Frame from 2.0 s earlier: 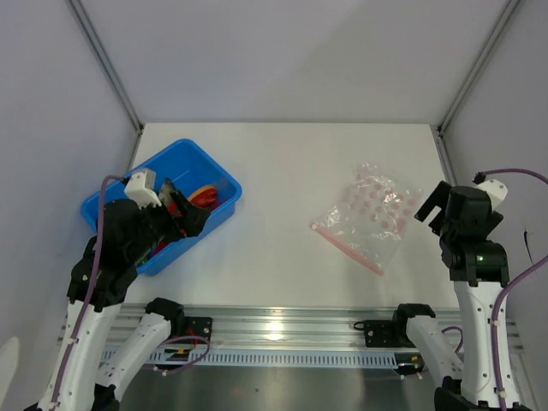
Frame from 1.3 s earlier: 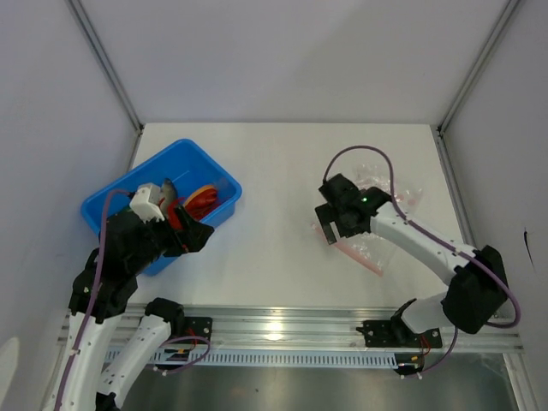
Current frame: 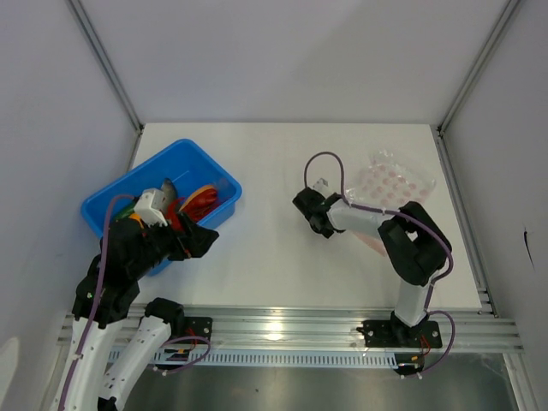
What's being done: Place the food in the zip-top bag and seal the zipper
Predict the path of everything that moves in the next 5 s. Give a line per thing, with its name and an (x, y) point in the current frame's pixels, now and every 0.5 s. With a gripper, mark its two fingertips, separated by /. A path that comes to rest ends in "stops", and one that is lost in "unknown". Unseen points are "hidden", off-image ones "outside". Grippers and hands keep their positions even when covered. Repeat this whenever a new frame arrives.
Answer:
clear zip-top bag with pink dots: (381, 201) (357, 163) (324, 195) (324, 198) (322, 196) (324, 196) (327, 197) (339, 196) (347, 198) (350, 201) (348, 207)
robot's left gripper: (192, 234)/(217, 231) (199, 225)/(222, 224) (253, 217)/(274, 221) (279, 205)/(300, 207) (299, 198)/(299, 198) (304, 201)/(304, 201) (299, 216)/(299, 216) (308, 207)/(308, 207) (278, 188)/(304, 192) (167, 204)/(194, 190) (130, 238)/(155, 216)
robot's right gripper: (358, 217)/(358, 217) (351, 166)/(351, 166) (313, 191)/(313, 191) (310, 198)/(310, 198) (312, 201)/(318, 200) (328, 196)/(328, 196) (358, 182)/(358, 182) (357, 192)/(357, 192) (355, 195)/(355, 195) (359, 196)/(359, 196) (350, 205)/(350, 205)

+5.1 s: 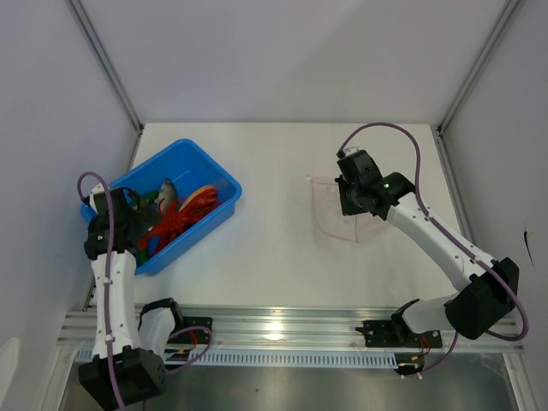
clear zip-top bag with pink dots: (347, 210) (337, 216) (326, 223) (332, 220) (339, 218) (346, 214) (355, 202) (365, 190) (370, 181) (366, 181) (365, 187)
red toy lobster: (177, 219) (176, 219) (175, 219) (177, 212) (179, 204) (186, 197) (218, 192) (250, 187) (278, 193) (285, 195) (288, 194)
blue plastic bin: (162, 205) (162, 205) (162, 205) (163, 201) (165, 196) stops
robot's left gripper: (128, 240)/(152, 218) (121, 243)/(146, 222) (129, 229)/(153, 211) (131, 243)/(154, 225) (150, 231)/(157, 225) (156, 208)/(156, 208) (144, 199)/(145, 199) (182, 190)/(182, 190) (229, 202)/(229, 202) (245, 203)/(245, 203) (242, 199)/(243, 199)
robot's right gripper: (348, 208)/(348, 208) (331, 217)/(331, 217) (320, 224)/(320, 224) (321, 223)/(321, 223) (328, 221)/(328, 221) (344, 216)/(344, 216) (360, 193)/(360, 193) (366, 182)/(366, 182) (366, 180)/(366, 180) (363, 184)/(363, 184) (364, 188)/(364, 188)

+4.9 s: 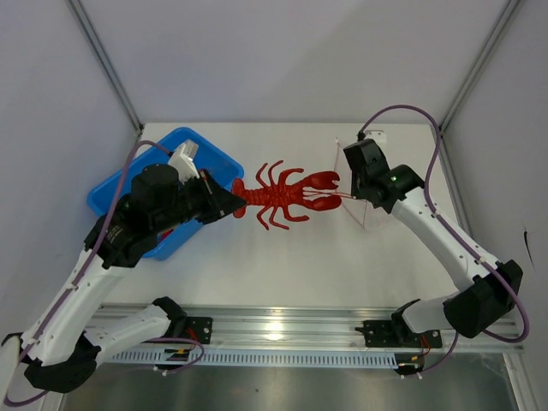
clear zip-top bag with pink dots: (366, 187) (362, 188) (354, 189) (350, 190) (349, 192) (366, 206) (354, 210) (345, 203) (335, 207) (343, 217) (358, 223)
red toy lobster: (288, 194) (291, 191) (303, 192) (322, 197) (332, 199) (324, 204) (337, 209) (346, 215) (330, 219) (339, 229) (356, 233)
robot's left gripper: (243, 201)/(244, 201) (245, 197)/(246, 197) (269, 195)/(270, 195) (292, 201)/(292, 201) (300, 200)/(301, 200) (282, 193)/(283, 193) (298, 196)/(299, 196) (311, 200)/(312, 200) (298, 206)/(328, 202) (222, 174)/(247, 169) (165, 197)/(193, 183)
robot's right gripper: (364, 188)/(364, 188) (362, 188)/(362, 188) (349, 190)/(349, 190) (335, 192)/(335, 192) (329, 194)/(329, 194) (349, 210)/(349, 210) (335, 210)/(335, 210) (324, 196)/(324, 196) (337, 181)/(337, 181) (355, 197)/(355, 197) (370, 200)/(370, 200)

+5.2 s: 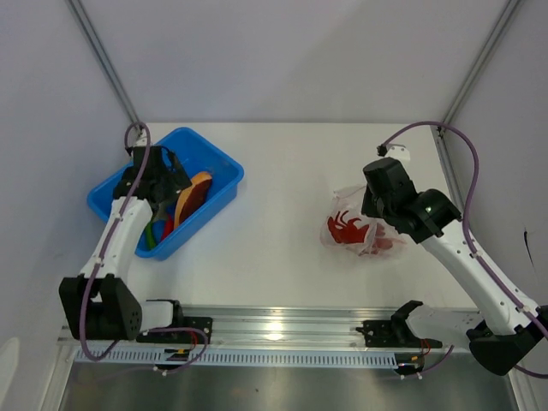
clear zip-top bag with pink dots: (361, 223) (362, 223) (361, 223) (361, 223) (361, 223) (360, 223) (359, 223) (357, 222) (356, 222) (352, 219) (348, 219)
red toy lobster: (360, 234) (360, 231) (360, 229) (359, 231) (359, 231) (358, 231) (357, 231) (355, 231) (354, 231) (349, 229) (346, 228)
robot's left gripper: (157, 197)/(184, 183) (152, 188)/(176, 179) (161, 202)/(178, 197) (167, 201)/(168, 201) (169, 196)/(169, 196) (155, 196)/(179, 188) (159, 194)/(177, 189) (169, 195)/(169, 195) (152, 199)/(179, 191) (154, 198)/(179, 193) (162, 191)/(173, 189)
robot's right gripper: (370, 202)/(370, 202) (365, 201)/(365, 201) (364, 200)/(364, 200) (365, 201)/(365, 201) (365, 201)/(365, 201) (364, 201)/(364, 201) (364, 201)/(364, 201) (365, 200)/(365, 200) (366, 200)/(366, 200) (364, 197)/(364, 197) (349, 194)/(349, 194)

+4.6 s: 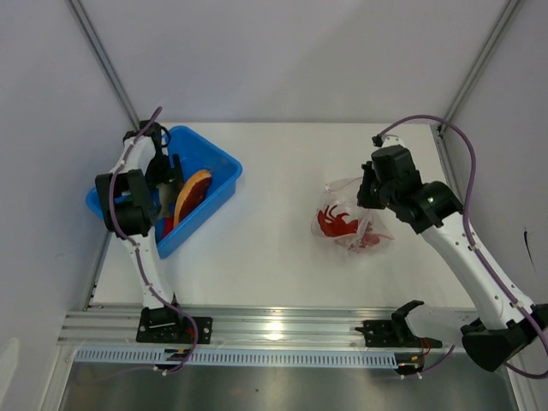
orange and dark red toy meat slab: (192, 196) (192, 195) (192, 194) (191, 194) (191, 195) (191, 197) (191, 197) (191, 197) (193, 199) (188, 195) (185, 179)
robot's left gripper: (154, 196)/(179, 191) (166, 193)/(170, 193) (171, 199)/(171, 199) (170, 199)/(193, 191) (180, 208)/(202, 202) (180, 207)/(202, 200) (171, 202)/(195, 195) (175, 209)/(196, 203) (184, 208)/(184, 208) (179, 204)/(179, 204) (172, 189)/(172, 189)
robot's right gripper: (359, 195)/(359, 195) (348, 189)/(348, 189) (349, 201)/(349, 201) (351, 201)/(351, 201) (353, 196)/(353, 196) (351, 197)/(351, 197) (347, 199)/(347, 199) stops

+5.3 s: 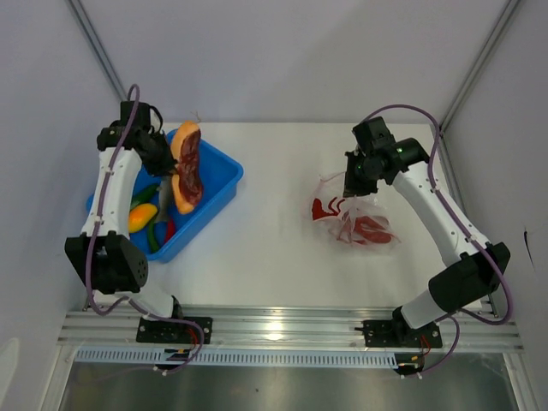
clear zip-top bag with pink dots: (352, 213) (348, 211) (352, 209) (345, 212) (339, 220) (333, 220) (329, 222) (328, 228) (323, 231) (324, 230) (324, 223)
red toy lobster: (351, 220) (347, 216) (350, 214) (344, 220) (339, 227) (332, 228) hidden hidden hidden (329, 237) (323, 234)
orange and dark red toy meat slab: (187, 167) (244, 151) (278, 184) (285, 234) (287, 257) (289, 263) (296, 256) (309, 244) (318, 239) (315, 233) (323, 228)
robot's left gripper: (177, 173)/(177, 173) (238, 148)/(238, 148) (271, 193)/(271, 193) (273, 233)/(273, 233) (276, 255)/(276, 255) (271, 267)/(271, 267) (287, 253)/(287, 253) (298, 242)/(298, 242) (292, 241)/(311, 236) (271, 241)/(296, 236) (279, 240)/(293, 237)
robot's right gripper: (345, 195)/(345, 195) (339, 192)/(339, 192) (345, 185)/(345, 185) (339, 189)/(339, 189) (336, 200)/(336, 200) (335, 194)/(335, 194) (332, 197)/(332, 197) (323, 216)/(323, 216) (315, 214)/(315, 214) (322, 209)/(322, 209) (324, 198)/(324, 198)

